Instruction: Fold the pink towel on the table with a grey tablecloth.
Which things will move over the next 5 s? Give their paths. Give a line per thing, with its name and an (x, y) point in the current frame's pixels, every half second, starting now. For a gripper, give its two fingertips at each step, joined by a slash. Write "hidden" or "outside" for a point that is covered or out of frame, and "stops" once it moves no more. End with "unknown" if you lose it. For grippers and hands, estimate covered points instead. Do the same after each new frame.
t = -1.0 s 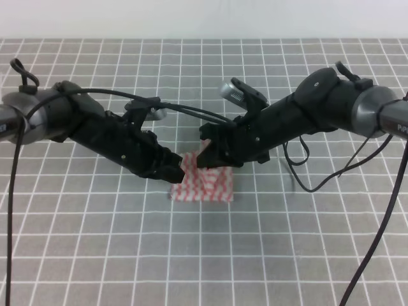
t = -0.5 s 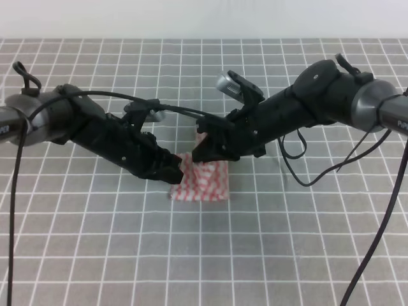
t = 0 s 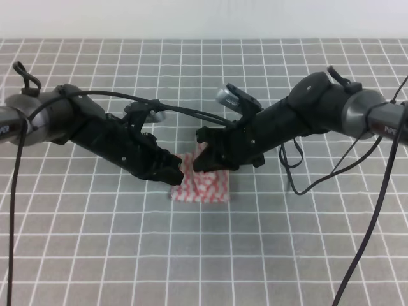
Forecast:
left gripper: (180, 183)/(182, 174) (180, 182)/(182, 173) (185, 178)/(187, 169) (189, 174)/(192, 164) (190, 174)/(193, 163) (185, 174)/(190, 163) (179, 159)/(185, 148) (161, 137)/(164, 126) (91, 158)/(91, 146) (26, 222)/(24, 214) (10, 257)/(7, 250)
right gripper: (194, 168)/(197, 136) (193, 168)/(196, 135) (202, 172)/(204, 137) (211, 177)/(211, 139) (217, 180)/(216, 141) (217, 172)/(215, 136) (215, 153)/(214, 121) (229, 144)/(225, 113) (278, 140)/(276, 121) (356, 170)/(357, 158) outside

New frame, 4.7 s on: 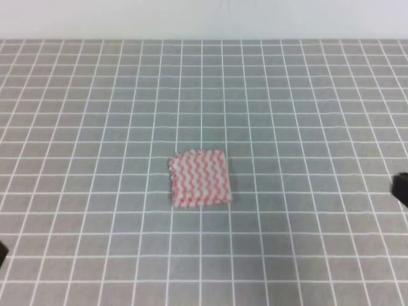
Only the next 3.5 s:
left gripper: (7, 253)/(4, 247) (12, 259)/(9, 252) (15, 262)/(11, 255) (15, 262)/(11, 255) (15, 262)/(11, 255) (15, 262)/(11, 255) outside (14, 286)/(10, 279)

